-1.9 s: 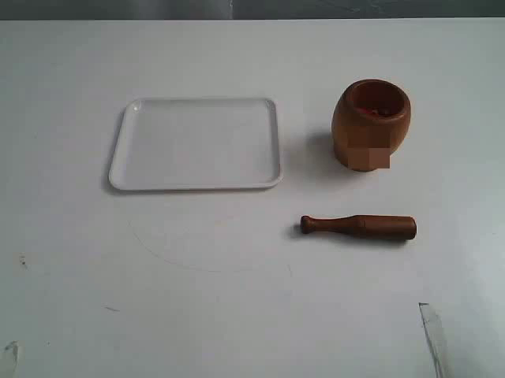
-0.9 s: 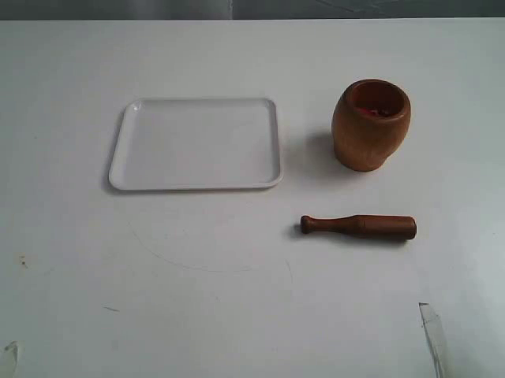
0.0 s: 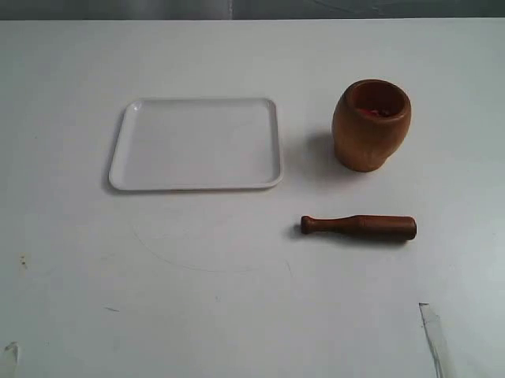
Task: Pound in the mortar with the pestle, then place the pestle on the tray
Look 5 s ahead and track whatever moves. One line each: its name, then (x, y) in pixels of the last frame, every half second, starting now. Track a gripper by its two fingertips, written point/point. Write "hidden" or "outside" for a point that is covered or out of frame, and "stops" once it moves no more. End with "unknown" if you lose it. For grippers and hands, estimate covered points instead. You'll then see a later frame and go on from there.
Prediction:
brown wooden pestle: (359, 227) (359, 227) (359, 227) (359, 227) (359, 227) (359, 227) (359, 227) (341, 208) (363, 103) (403, 63) (378, 57)
robot's right gripper: outside outside (427, 90)/(427, 90) (358, 259)/(358, 259) (342, 257)/(338, 234) (325, 238)/(327, 192) (329, 242)/(331, 208) (321, 227)/(322, 210) (274, 74)/(288, 56) (404, 37)/(426, 35) (369, 28)/(390, 23)

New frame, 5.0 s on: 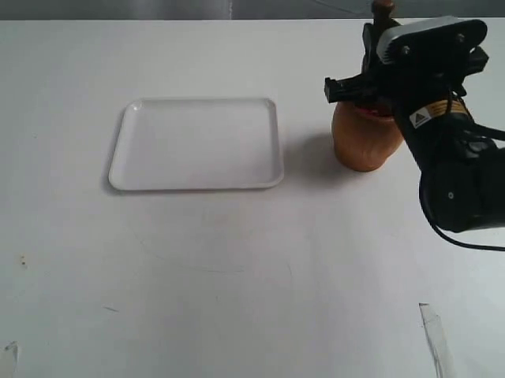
brown wooden pestle: (378, 57) (387, 76) (391, 38) (384, 63) (390, 39) (398, 21) (379, 78) hidden (378, 41) (332, 16) (275, 31)
robot's right gripper: (369, 28)/(390, 23) (383, 60)/(402, 59) outside (373, 56)/(392, 53) outside (390, 4)/(412, 0) (372, 51)/(391, 47) outside (374, 54)/(393, 50) outside outside

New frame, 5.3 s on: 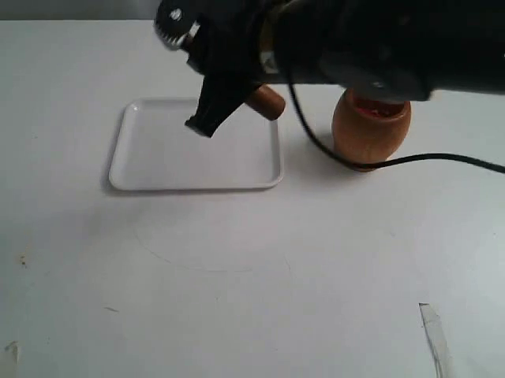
brown wooden pestle: (231, 76) (220, 113) (211, 145) (210, 155) (210, 165) (211, 173) stops
robot's right gripper: (195, 63)/(206, 44) (186, 129)/(191, 114) (185, 152)/(197, 112) (191, 101)/(203, 75) (190, 5)/(194, 1) outside outside (499, 217)/(499, 217) (455, 258)/(455, 258) (445, 282)/(445, 282) (496, 233)/(496, 233)

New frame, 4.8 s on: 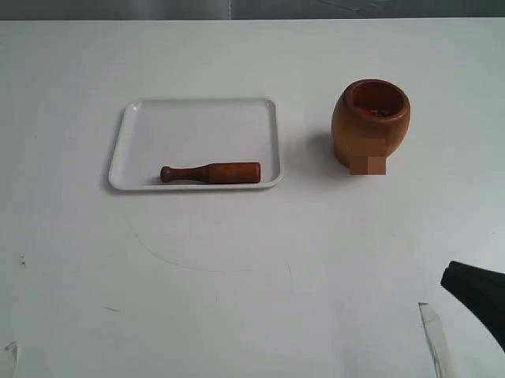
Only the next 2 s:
robot's right gripper: (450, 275)/(450, 275) outside outside stops

